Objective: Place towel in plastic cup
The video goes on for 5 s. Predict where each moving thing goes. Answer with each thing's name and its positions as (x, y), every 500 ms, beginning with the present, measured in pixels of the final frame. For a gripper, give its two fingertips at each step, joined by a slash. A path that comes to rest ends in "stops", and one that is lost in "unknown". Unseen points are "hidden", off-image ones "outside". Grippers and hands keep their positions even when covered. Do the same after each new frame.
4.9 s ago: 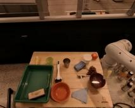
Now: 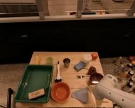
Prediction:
robot's right gripper: (98, 105)/(91, 88) (96, 106)/(88, 89) (93, 106)/(85, 90) (92, 106)/(84, 90) (91, 106)/(84, 89) (91, 105)/(84, 89) (88, 105)/(81, 89) (86, 102)/(82, 92) (84, 97)/(84, 96) (84, 96)/(84, 95) (84, 94)/(84, 93)

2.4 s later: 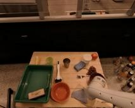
blue-gray towel: (81, 95) (81, 95) (81, 96) (81, 96) (81, 96) (80, 95) (79, 92) (78, 88) (78, 84) (77, 80) (76, 76)
robot's right gripper: (91, 105)/(84, 89) (88, 105)/(81, 89) (87, 102)/(81, 92) (85, 98)/(84, 96) (84, 96)/(84, 96) (84, 95)/(84, 94) (83, 92)/(83, 91) (82, 87)/(81, 87) (80, 84)/(80, 83) (79, 79)/(79, 78) (79, 74)/(78, 73)

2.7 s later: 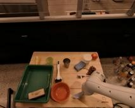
blue-gray towel: (80, 95) (79, 91) (78, 87) (77, 83) (76, 79) (76, 75) (75, 71) (74, 67) (73, 63) (72, 59) (72, 55)
robot's right gripper: (84, 94)/(83, 93) (83, 90)/(82, 90) (81, 86)/(81, 85) (80, 82)/(79, 81) (79, 77)/(79, 77) (79, 72)/(78, 72) (78, 68)/(78, 68) (77, 64)/(76, 64) (76, 60)/(76, 60) (76, 57)/(75, 56) (75, 55)/(75, 54)

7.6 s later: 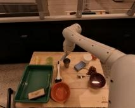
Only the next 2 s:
blue-gray towel: (64, 56) (62, 56) (59, 56) (56, 57) (55, 57)
robot's right gripper: (67, 55)/(66, 55) (65, 54)/(64, 54) (62, 55)/(61, 54) (58, 55)/(58, 55) (55, 56)/(55, 55)

